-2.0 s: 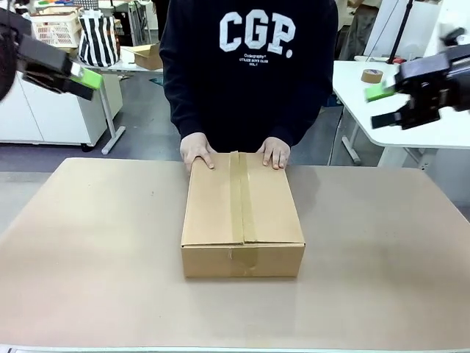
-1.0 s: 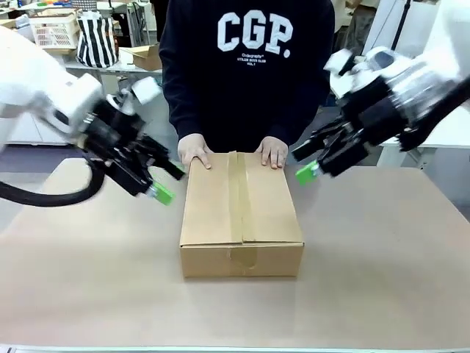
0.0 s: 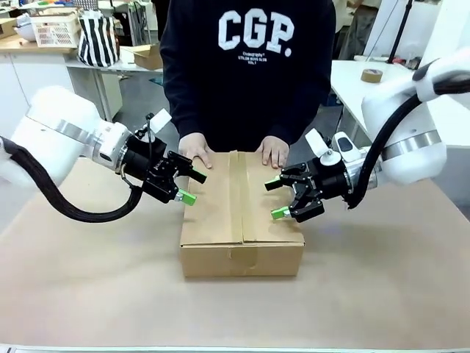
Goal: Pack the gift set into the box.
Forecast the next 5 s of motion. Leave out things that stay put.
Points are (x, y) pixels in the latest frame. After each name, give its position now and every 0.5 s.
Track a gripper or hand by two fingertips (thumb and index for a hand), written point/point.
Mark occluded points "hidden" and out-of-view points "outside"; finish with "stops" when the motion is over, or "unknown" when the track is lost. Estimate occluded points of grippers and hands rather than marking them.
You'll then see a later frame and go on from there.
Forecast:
brown packing tape roll: (372, 76) (372, 76) (372, 76) (372, 76) (372, 76) (372, 76) (372, 76) (372, 76) (388, 61) (319, 41) (263, 51)
hand on the left: (214, 153)/(210, 167) (214, 154)/(211, 168) (214, 154)/(211, 168) (214, 154)/(211, 168) (210, 149)/(214, 158) (264, 131)/(263, 138) (288, 139)/(285, 145) (287, 142)/(283, 151) (269, 145)/(267, 154) (303, 46)/(316, 58) (257, 29)/(267, 49)
hand on the right: (256, 152)/(264, 164) (256, 153)/(265, 165) (256, 153)/(265, 165) (256, 153)/(265, 165) (258, 152)/(265, 162) outside (335, 68)/(340, 70) (355, 70)/(362, 71) (382, 57)/(394, 54) (320, 36)/(311, 41) (275, 50)/(261, 58)
robot's left gripper: (196, 203)/(207, 181) (205, 218)/(215, 197) stops

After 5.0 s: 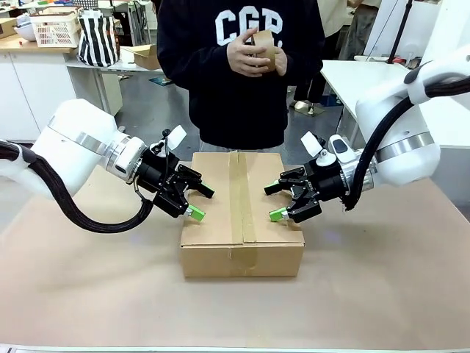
brown packing tape roll: (263, 51) (281, 62) (280, 70) (267, 76) (260, 87) (261, 95) (261, 95) (258, 93) (257, 94) (257, 99) (258, 103)
hand on the left: (257, 29)/(267, 49) (269, 39)/(275, 43) (266, 49)/(267, 58) (248, 57)/(250, 59) (243, 63)/(246, 62) (249, 73)/(253, 75) (247, 70)/(250, 68) (249, 69)/(257, 69) (246, 69)/(250, 70) (244, 69)/(247, 71) (243, 70)/(246, 71)
hand on the right: (275, 50)/(261, 58) (291, 63)/(268, 68) (296, 76)/(265, 83) (289, 76)/(253, 91) (279, 88)/(248, 101) (281, 95)/(246, 107) (281, 96)/(245, 108) (275, 89)/(243, 104) (271, 87)/(243, 104) (268, 87)/(242, 103) (264, 87)/(240, 103)

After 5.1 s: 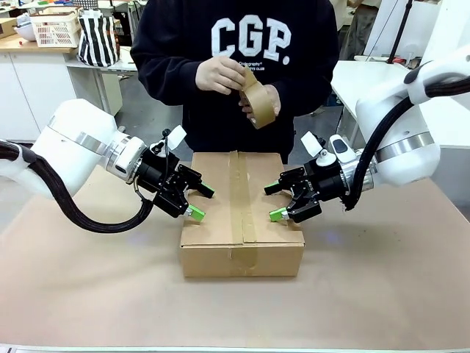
brown packing tape roll: (258, 104) (252, 113) (245, 121) (243, 133) (243, 144) (242, 146) (241, 144) (240, 141) (239, 132) (238, 138) (246, 146)
hand on the left: (243, 70)/(246, 71) (245, 120)/(247, 125) (246, 171)/(248, 178) (248, 218)/(249, 229) (250, 246)/(249, 260) (250, 256)/(249, 271) (252, 251)/(250, 269) (262, 220)/(251, 244) (258, 192)/(249, 214) (254, 175)/(249, 193) (248, 164)/(249, 179)
hand on the right: (264, 87)/(240, 103) (253, 96)/(244, 111) (243, 104)/(249, 118) (237, 117)/(252, 128) (238, 129)/(253, 138) (238, 131)/(251, 140) (237, 131)/(250, 139) (236, 128)/(250, 137) (236, 120)/(249, 129) (235, 130)/(247, 136) (241, 138)/(253, 143)

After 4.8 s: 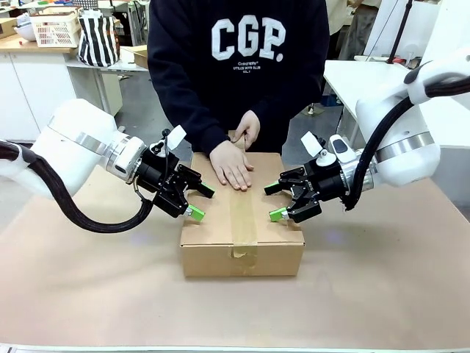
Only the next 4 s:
brown packing tape roll: (237, 146) (260, 146) (300, 152) (302, 147) (294, 157) (298, 162) (301, 164) stops
hand on the left: (253, 168)/(250, 185) (242, 157)/(248, 170) (239, 155)/(248, 167) (239, 155)/(248, 168) (240, 148)/(245, 160) (231, 123)/(223, 133) (191, 155)/(186, 164) stops
hand on the right: (234, 140)/(246, 143) (252, 134)/(264, 142) (293, 144)/(301, 153) (297, 140)/(302, 150) (291, 152)/(296, 159) (294, 159)/(301, 163) (296, 161)/(303, 166) stops
robot's left gripper: (204, 218)/(215, 196) (204, 218)/(215, 196) (204, 218)/(215, 196) (204, 218)/(215, 196) (204, 218)/(215, 196) (197, 194)/(207, 183) (137, 151)/(144, 162) (42, 111)/(65, 133) (69, 116)/(86, 137)
robot's right gripper: (264, 194)/(269, 216) (264, 194)/(269, 216) (264, 194)/(269, 216) (264, 194)/(269, 216) (264, 194)/(269, 216) (284, 192)/(287, 199) (351, 160)/(354, 148) (423, 174)/(445, 152) (406, 168)/(423, 147)

